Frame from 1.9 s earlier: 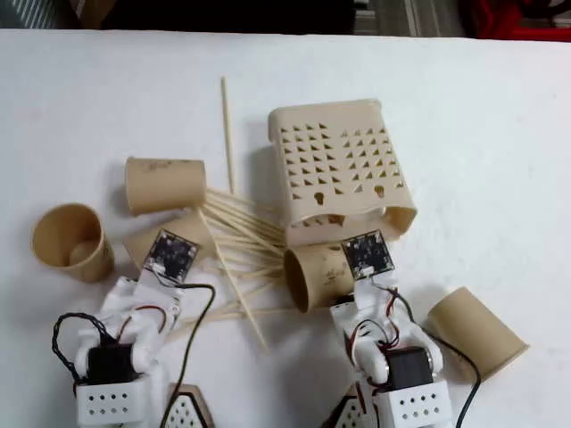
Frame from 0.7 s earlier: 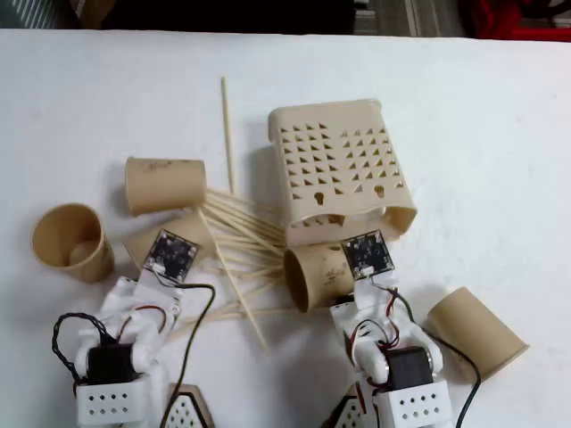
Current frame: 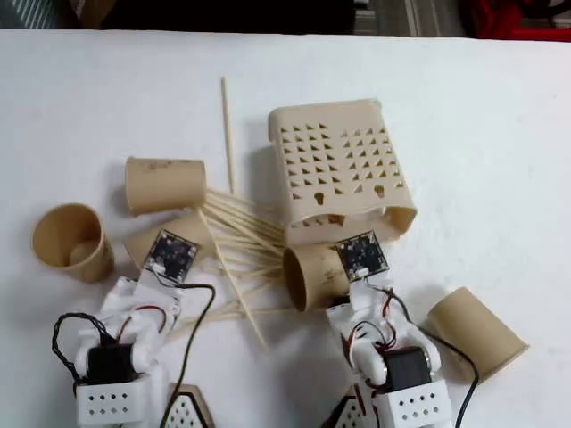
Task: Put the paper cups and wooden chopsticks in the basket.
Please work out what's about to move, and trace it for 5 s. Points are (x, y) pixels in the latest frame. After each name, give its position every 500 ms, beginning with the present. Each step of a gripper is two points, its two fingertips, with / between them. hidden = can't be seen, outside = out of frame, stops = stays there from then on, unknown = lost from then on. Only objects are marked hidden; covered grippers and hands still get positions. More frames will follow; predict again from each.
beige plastic basket: (339, 171) (339, 171) (339, 171) (339, 171) (334, 167) (329, 154) (330, 142) (319, 136) (300, 135) (293, 150) (292, 167)
brown paper cup: (166, 185) (171, 160) (176, 134) (181, 120) stops
brown paper cup: (170, 244) (163, 237) (157, 231) stops
left gripper: (161, 251)/(171, 256) (152, 248)/(163, 253) (143, 245)/(155, 250) stops
right gripper: (347, 261)/(359, 259) (375, 241)/(402, 231) (403, 220)/(445, 203) (395, 207)/(440, 186) (381, 193)/(413, 177) (379, 169)/(392, 162) (384, 138)/(396, 132) (375, 121)/(387, 116) (362, 119)/(374, 116) (357, 133)/(370, 130) (355, 148)/(368, 145)

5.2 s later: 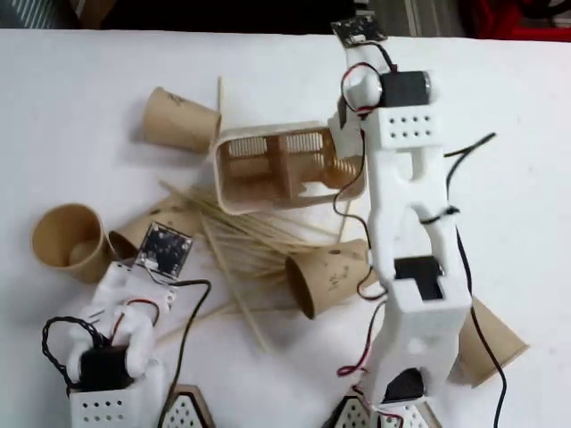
beige plastic basket: (290, 167) (292, 155) (287, 148) (298, 142) (296, 126) (293, 116) stops
right gripper: (352, 153)/(364, 151) (352, 139)/(365, 137) (346, 136)/(359, 134) (359, 128)/(379, 126) (355, 106)/(389, 103) (368, 118)/(413, 116) (415, 181)/(463, 181) (467, 249)/(514, 257) (479, 323)/(519, 333) (484, 339)/(513, 350) (488, 317)/(511, 326)

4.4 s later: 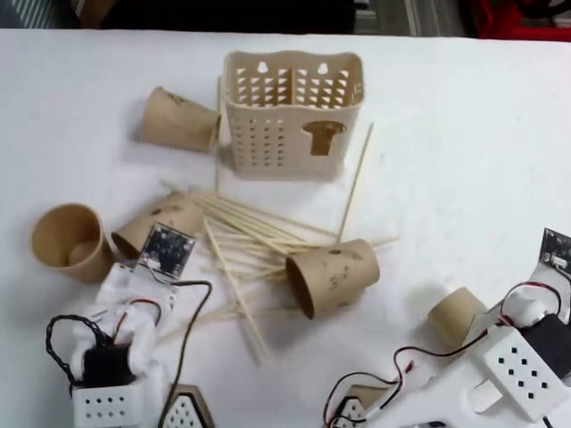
brown paper cup: (476, 334) hidden hidden hidden (491, 143) (438, 116) (385, 90) (340, 72) (327, 87) stops
left gripper: (144, 244)/(156, 250) (144, 244)/(156, 250) (144, 244)/(156, 250) (144, 244)/(156, 250) (144, 244)/(156, 250) (144, 244)/(156, 250) (144, 244)/(156, 250) (144, 244)/(156, 250) (144, 244)/(156, 250) (144, 244)/(156, 250) (130, 242)/(144, 248)
right gripper: (484, 343)/(514, 355) (487, 322)/(512, 331) (490, 300)/(509, 307) (493, 278)/(507, 284) (448, 157)/(462, 152) (401, 131)/(415, 125) (354, 105)/(367, 99) (314, 87)/(331, 78) (302, 101)/(337, 82) (298, 164)/(335, 144) (296, 243)/(334, 219)

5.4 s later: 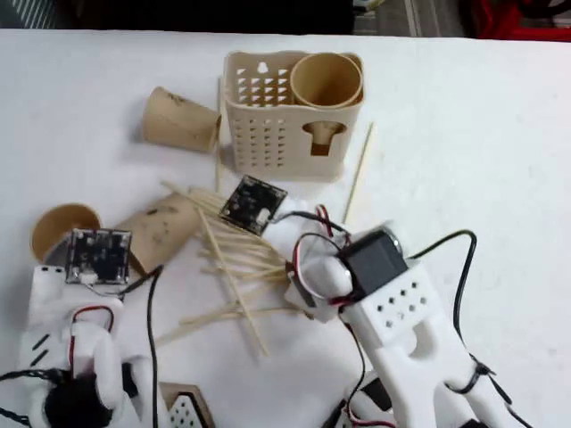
brown paper cup: (72, 243) (72, 243) (72, 243) (67, 244) (63, 244) (60, 241) (51, 233) (43, 224) (39, 221) stops
brown paper cup: (332, 276) (332, 276) (332, 276) (332, 276) (332, 276) (333, 280) (336, 291) (340, 301) (344, 313) (348, 325) (353, 338)
left gripper: (73, 234)/(96, 239) (82, 243)/(120, 263) (87, 251)/(121, 266) (87, 253)/(108, 262) (87, 253)/(100, 259) (84, 250)/(97, 256) (76, 241)/(88, 247) (68, 232)/(80, 237) (65, 228)/(77, 234) stops
right gripper: (296, 282)/(334, 255) (298, 289)/(335, 262) (303, 300)/(341, 273) (300, 301)/(335, 273) (299, 300)/(333, 271) (305, 296)/(338, 268) (313, 291)/(350, 264) (321, 286)/(361, 260) (326, 297)/(362, 274) (329, 319)/(355, 299) (331, 341)/(348, 324)

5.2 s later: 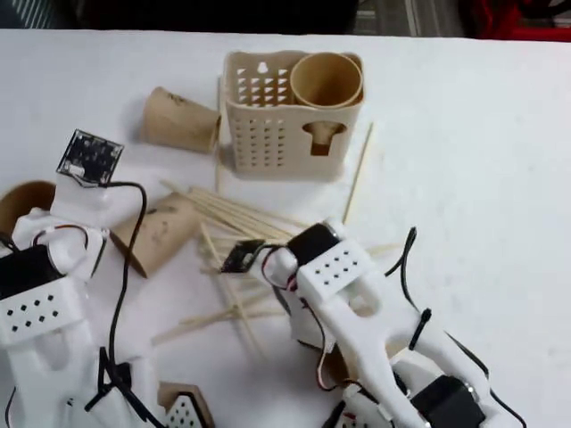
brown paper cup: (39, 221) (34, 200) (28, 178) (82, 106) (218, 51) (301, 53) (323, 66) (325, 79) stops
brown paper cup: (355, 343) (358, 315) (361, 287) (380, 273) (393, 273) (401, 282) stops
pile of wooden chopsticks: (262, 249) (262, 249) (262, 249) (266, 251) (272, 253) stops
left gripper: (65, 228)/(77, 234) (58, 207)/(69, 211) (51, 185)/(62, 189) (101, 118)/(113, 123) (230, 76)/(241, 83) (309, 73)/(321, 82) (327, 81)/(344, 95) (255, 71)/(297, 100) (151, 125)/(205, 154) (113, 221)/(175, 230) (126, 243)/(179, 242)
right gripper: (332, 350)/(345, 334) (348, 316)/(362, 304) (364, 281)/(378, 274) (392, 269)/(405, 265) (408, 271)/(420, 269) (416, 278)/(428, 277) stops

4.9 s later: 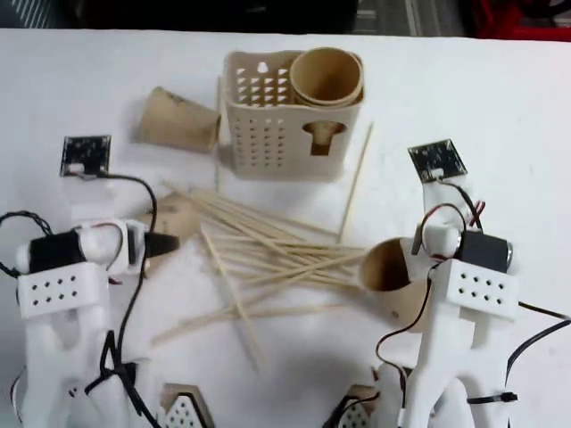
brown paper cup: (156, 234) (163, 226) (162, 213) (131, 177) (120, 133) (190, 62) (274, 34) (317, 63) (321, 65) stops
brown paper cup: (399, 284) (398, 285) (398, 286) (397, 287) (397, 288) (397, 289) (395, 294) (395, 293) (396, 290) (408, 252) (399, 197)
left gripper: (120, 244)/(178, 243) (147, 239)/(181, 242) (164, 228)/(179, 233) (147, 188)/(162, 193) (146, 146)/(161, 151) (213, 92)/(227, 96) (288, 53)/(299, 61) (321, 75)/(339, 87) (297, 57)/(346, 86) (237, 46)/(291, 71) (197, 69)/(254, 87)
right gripper: (414, 280)/(426, 279) (413, 281)/(426, 280) (413, 282)/(425, 281) (413, 283)/(425, 282) (412, 284)/(425, 283) (412, 285)/(424, 284) (410, 289)/(422, 288) (410, 288)/(422, 287) (411, 284)/(424, 283) (424, 251)/(437, 251) (423, 196)/(438, 196)

